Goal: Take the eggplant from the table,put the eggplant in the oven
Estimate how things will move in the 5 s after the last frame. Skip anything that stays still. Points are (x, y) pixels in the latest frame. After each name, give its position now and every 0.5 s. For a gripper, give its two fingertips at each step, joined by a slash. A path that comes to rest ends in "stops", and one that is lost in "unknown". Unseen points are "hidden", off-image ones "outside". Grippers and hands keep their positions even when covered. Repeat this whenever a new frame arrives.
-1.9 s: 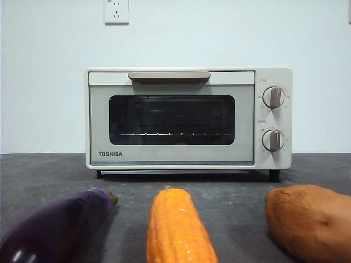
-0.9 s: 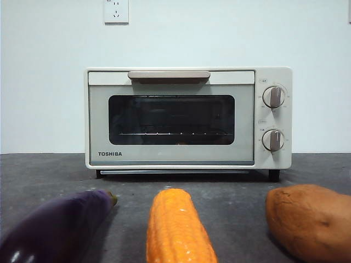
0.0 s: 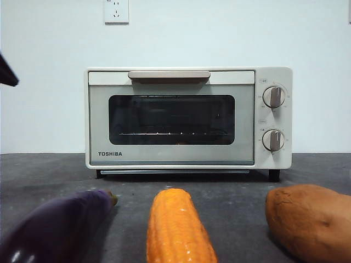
purple eggplant: (59, 230) (59, 230) (59, 230) (60, 228) (73, 194) (140, 114) hidden hidden hidden hidden hidden
toaster oven door: (172, 118) (172, 118) (172, 118) (172, 118) (172, 118) (172, 118) (172, 118) (172, 118) (172, 118) (171, 120) (169, 133)
left gripper: (15, 85)/(18, 82) (44, 78)/(48, 73) (43, 77)/(47, 72) (21, 53)/(25, 49) (14, 43)/(18, 39) outside (52, 5)/(54, 2) (132, 17)/(134, 13) (156, 58)/(160, 55) (154, 75)/(159, 73) (151, 92)/(156, 90)
right gripper: outside (311, 60)/(347, 87) (184, 60)/(229, 95) (49, 138)/(121, 156) (38, 163)/(102, 167) (84, 135)/(131, 122) outside outside outside outside outside

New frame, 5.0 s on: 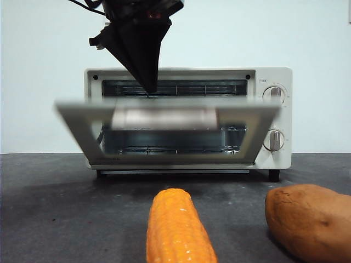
purple eggplant: hidden hidden hidden (205, 53) (185, 107) (182, 123) stops
toaster oven door: (169, 131) (167, 178) stops
left gripper: (151, 93)/(156, 91) (162, 80)/(168, 78) (119, 79)/(124, 76) (37, 111)/(40, 108) (34, 123)/(38, 120) (34, 126)/(38, 122) (33, 133)/(37, 129) (40, 168)/(44, 164) (49, 199)/(54, 195) (56, 203)/(60, 197) (60, 196)/(64, 190)
right gripper: outside outside outside (181, 64)/(185, 58) (168, 120)/(173, 113) (164, 134)/(169, 126) (154, 79)/(157, 75) outside outside outside outside

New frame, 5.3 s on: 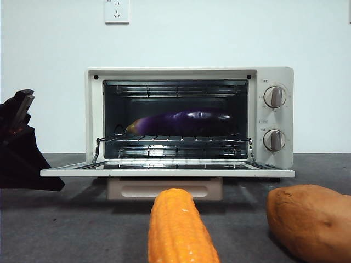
toaster oven door: (168, 172) (171, 128) (172, 120) stops
left gripper: (60, 191)/(65, 185) (79, 137)/(81, 134) (83, 77)/(85, 73) (47, 42)/(50, 38) outside outside outside outside outside outside outside
right gripper: outside outside outside (286, 79)/(282, 76) (305, 83)/(301, 78) (317, 84)/(314, 79) (316, 81)/(313, 75) (314, 76)/(311, 70) (317, 70)/(314, 64) (332, 40)/(329, 35) outside

